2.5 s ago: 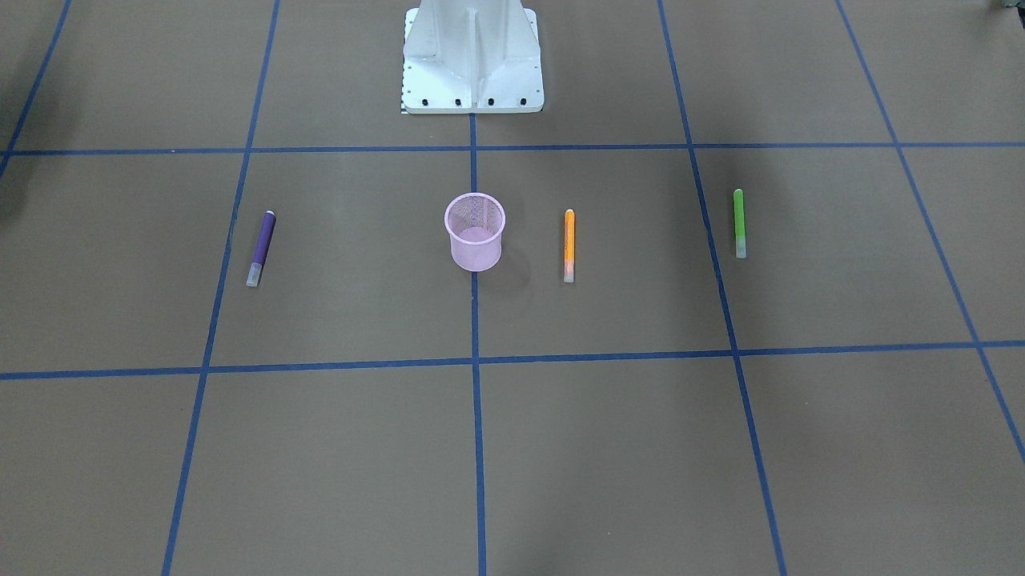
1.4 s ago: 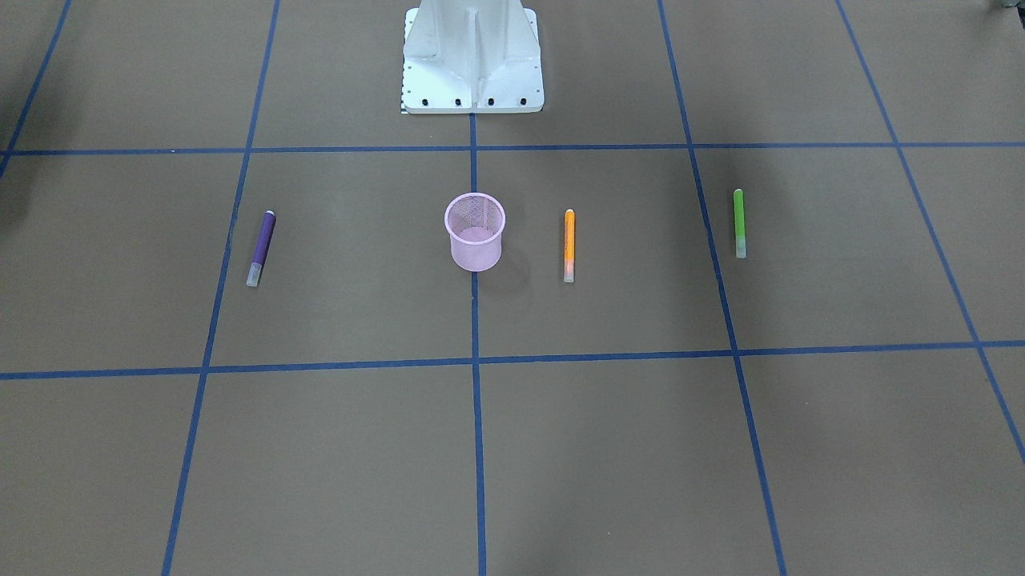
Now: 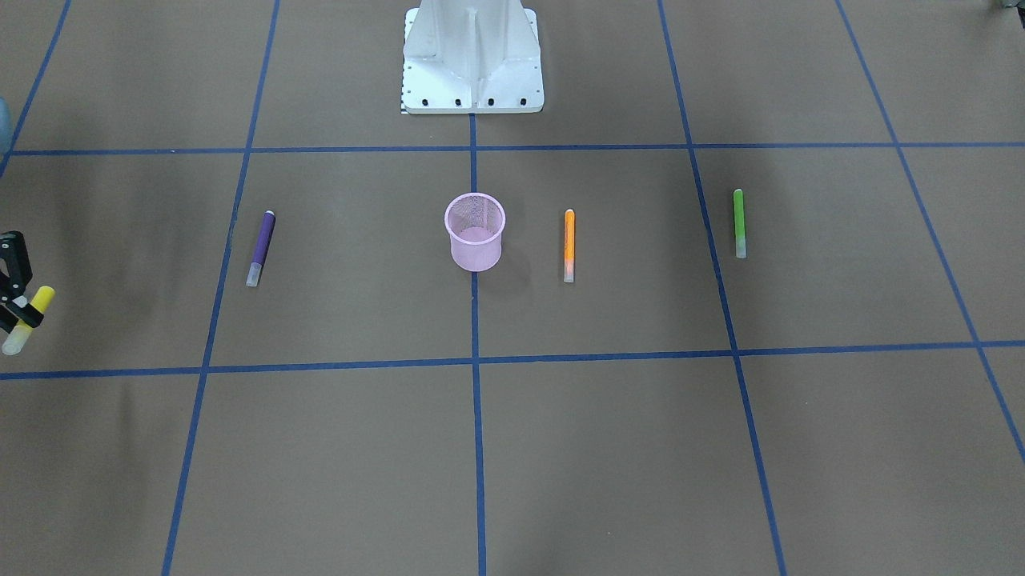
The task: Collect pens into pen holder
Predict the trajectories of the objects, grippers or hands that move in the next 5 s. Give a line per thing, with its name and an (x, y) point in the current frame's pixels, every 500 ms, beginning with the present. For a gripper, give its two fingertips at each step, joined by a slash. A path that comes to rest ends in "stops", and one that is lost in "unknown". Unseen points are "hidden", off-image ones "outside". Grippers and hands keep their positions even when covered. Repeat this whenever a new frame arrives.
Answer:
yellow pen: (29, 320) (163, 287) (297, 255) (431, 222) (448, 226) (465, 229) (478, 232) stops
robot's left gripper: outside (1023, 246)/(960, 196) (939, 251)/(886, 200) (895, 253)/(848, 205) (885, 253)/(838, 206) (879, 253)/(834, 206) (864, 254)/(818, 210) (812, 271)/(761, 246) (801, 259)/(751, 240) (773, 250)/(727, 237) (764, 248)/(734, 241)
robot's right gripper: (35, 326)/(20, 332) (197, 317)/(184, 325) (349, 273)/(337, 280) (450, 239)/(438, 246) (483, 206)/(472, 211) (499, 183)/(468, 199) (509, 171)/(453, 201) (466, 236)/(406, 263) (322, 295)/(253, 313) (174, 306)/(99, 328) (150, 305)/(74, 327)

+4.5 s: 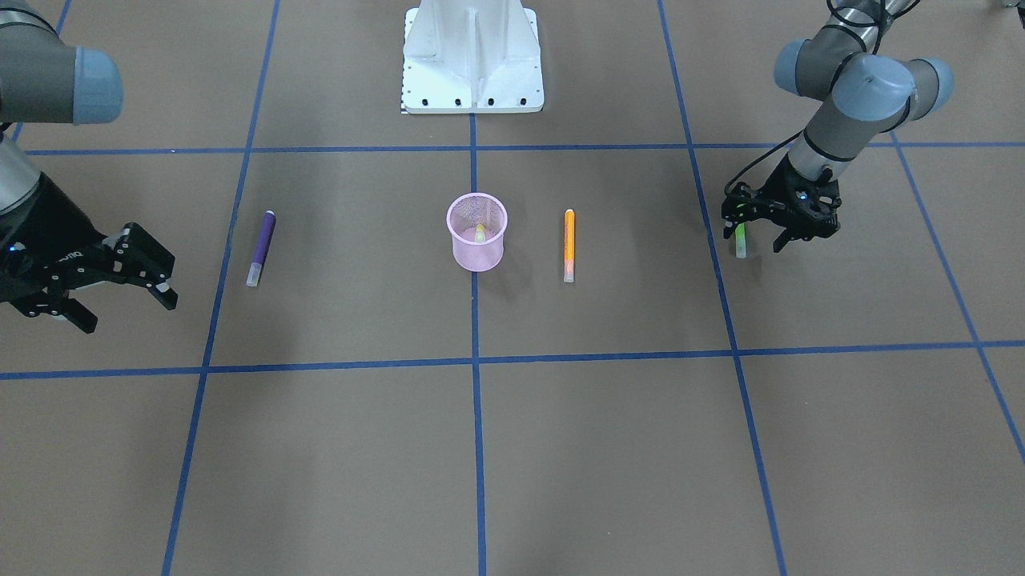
green pen: (740, 222) (743, 224) (729, 221) (714, 217) (698, 213) (593, 188) (505, 172) (471, 179) (474, 202) (478, 226) (479, 233)
robot's left gripper: (773, 250)/(727, 237) (764, 248)/(734, 241) (754, 246)/(741, 243) (748, 244)/(739, 242) (709, 234)/(699, 230) (596, 216)/(586, 209) (484, 184)/(475, 174) (455, 198)/(446, 189) (458, 214)/(450, 205) (470, 229)/(444, 199) (474, 218)/(432, 171)
robot's right gripper: (174, 306)/(99, 328) (150, 305)/(74, 327) (146, 306)/(70, 328) (146, 306)/(70, 328) (142, 306)/(66, 327) stops

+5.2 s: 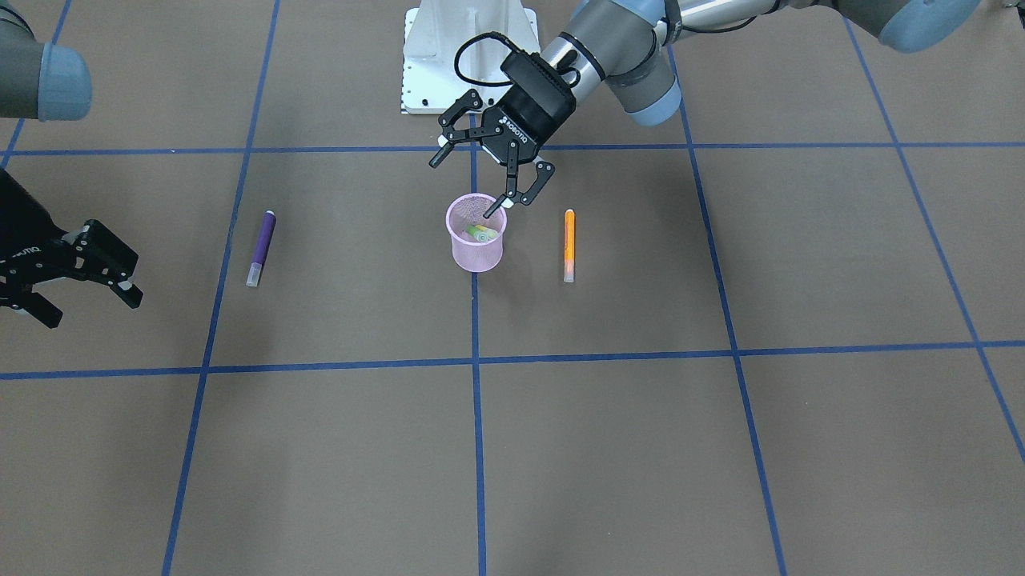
purple pen: (261, 248) (261, 248) (261, 248) (261, 248) (261, 248) (261, 248) (263, 251) (269, 260) (274, 270) (294, 270) (350, 247)
robot's left gripper: (482, 216)/(433, 169) (525, 228)/(470, 192) (607, 228)/(545, 198) (615, 219)/(552, 190) (611, 217)/(548, 187) (609, 217)/(545, 187) (608, 217)/(545, 187) (608, 217)/(545, 187) (607, 218)/(544, 188) (592, 216)/(533, 186) (606, 225)/(550, 194)
robot's right gripper: (138, 304)/(62, 323) (182, 290)/(113, 298) (256, 268)/(195, 267) (277, 257)/(219, 256) (283, 259)/(234, 258) (279, 257)/(244, 256) (273, 257)/(246, 255) (266, 257)/(254, 256) (273, 261)/(263, 261) (298, 283)/(285, 283) (369, 260)/(356, 261)

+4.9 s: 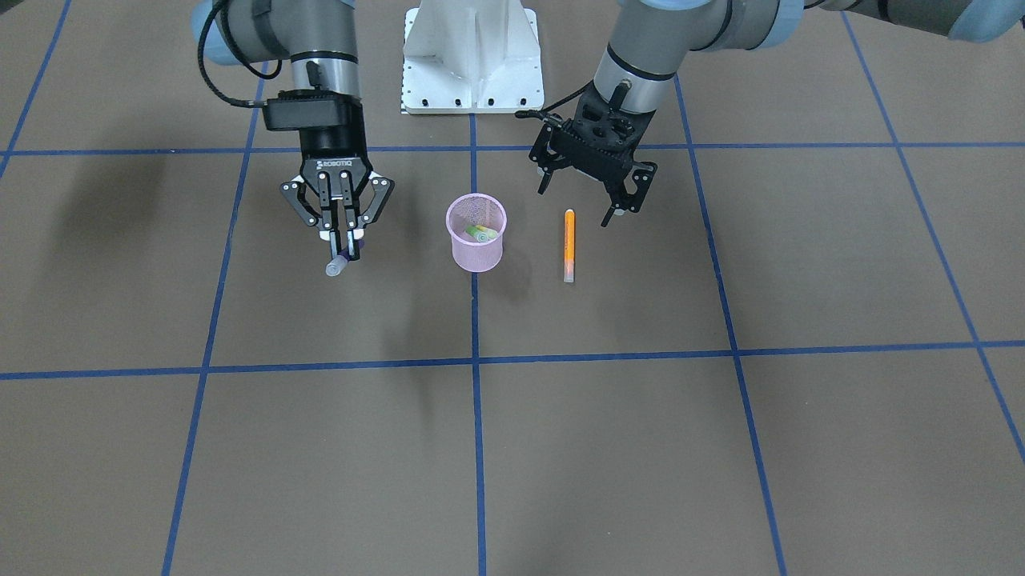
purple pen: (341, 250) (391, 236) (442, 222) (468, 222) (474, 233) stops
robot's left gripper: (602, 222)/(546, 192) (613, 230)/(559, 198) (615, 233)/(561, 201) (615, 234)/(561, 202) (615, 234)/(561, 203) (622, 240)/(565, 216) (621, 245)/(564, 235) (608, 243)/(556, 237) (591, 245)/(556, 241) (586, 247)/(560, 244) (582, 247)/(561, 245)
robot's right gripper: (353, 264)/(340, 265) (431, 245)/(418, 246) (466, 237)/(454, 238) (474, 222)/(462, 223) (492, 212)/(442, 218) (477, 239)/(412, 250) (367, 298)/(297, 302) (240, 316)/(164, 324) (181, 317)/(101, 328) (156, 316)/(75, 329) (154, 315)/(74, 328)

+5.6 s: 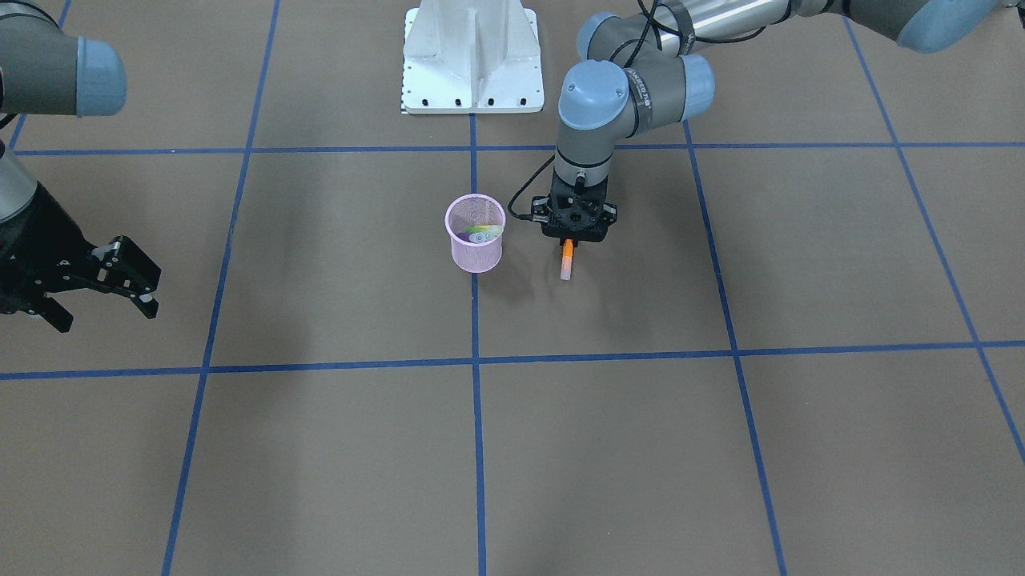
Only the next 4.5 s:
orange pen: (569, 243) (532, 229) (504, 220) (490, 220) (479, 218) (472, 213) (464, 208) (466, 214) (468, 221) (469, 226)
robot's left gripper: (574, 244)/(564, 243) (545, 232)/(534, 229) (497, 232)/(487, 225) (480, 239)/(471, 230) (471, 229)/(463, 221) (463, 220)/(455, 211) (461, 219)/(454, 209) (467, 227)/(457, 214) (483, 236)/(448, 187) (526, 261)/(485, 216)
robot's right gripper: (153, 314)/(73, 327) (153, 313)/(72, 326) (151, 314)/(70, 327) (152, 313)/(71, 326) (152, 313)/(71, 326) (152, 314)/(71, 327) (151, 314)/(70, 327) (149, 315)/(68, 328) (142, 317)/(60, 329) (64, 316)/outside

